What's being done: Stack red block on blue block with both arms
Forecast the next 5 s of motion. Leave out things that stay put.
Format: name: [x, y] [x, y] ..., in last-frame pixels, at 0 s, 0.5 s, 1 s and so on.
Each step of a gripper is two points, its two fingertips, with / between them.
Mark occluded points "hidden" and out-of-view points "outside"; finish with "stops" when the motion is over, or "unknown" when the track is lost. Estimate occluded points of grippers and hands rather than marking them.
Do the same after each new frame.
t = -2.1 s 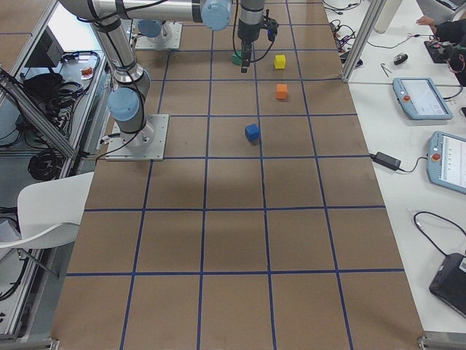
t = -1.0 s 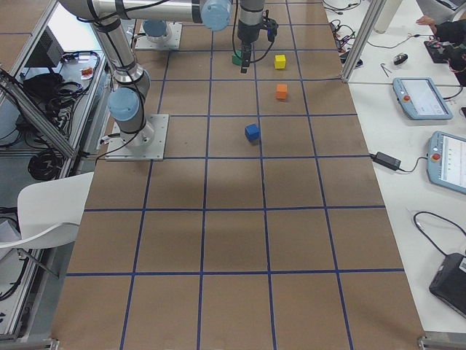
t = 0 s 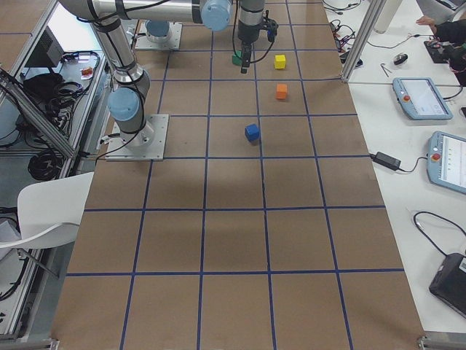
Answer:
robot's left gripper: [245, 23]/[242, 31] [245, 25]/[243, 33] [244, 26]/[243, 31] [252, 26]/[252, 31] [256, 44]/[258, 50] [254, 64]/[256, 70] [256, 68]/[259, 75] [262, 49]/[265, 57] outside/[260, 6] outside outside
robot's right gripper: [244, 58]/[244, 73] [244, 58]/[244, 73] [244, 58]/[244, 73] [244, 58]/[244, 73] [244, 59]/[244, 73] [244, 59]/[244, 73] [244, 59]/[244, 73] [243, 59]/[244, 74] [247, 61]/[248, 75] [258, 62]/[260, 76] [262, 59]/[263, 72]

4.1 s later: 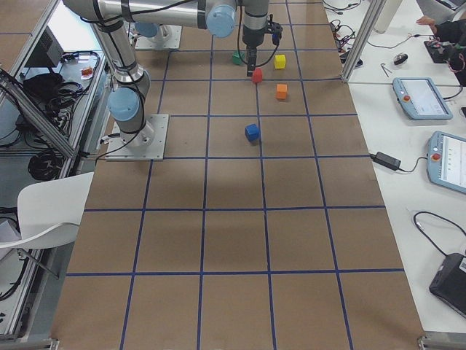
robot's right gripper: [250, 62]/[250, 76] [260, 61]/[261, 74] [262, 58]/[263, 71] [264, 58]/[264, 70] [262, 61]/[263, 73] [262, 64]/[263, 76] [259, 65]/[260, 77] [258, 66]/[258, 78] [258, 68]/[258, 79] stops

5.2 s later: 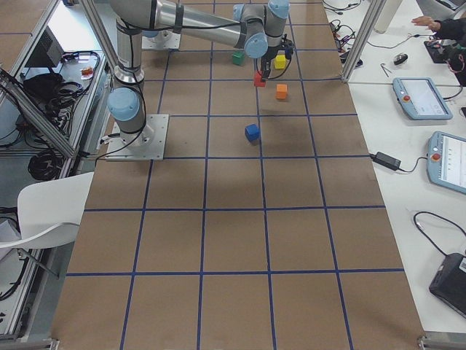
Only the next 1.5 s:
red block: [259, 79] [259, 93] [258, 106] [257, 119]
robot's right gripper: [262, 74]/[262, 82] [264, 88]/[265, 97] [262, 100]/[265, 109] [259, 113]/[263, 122]

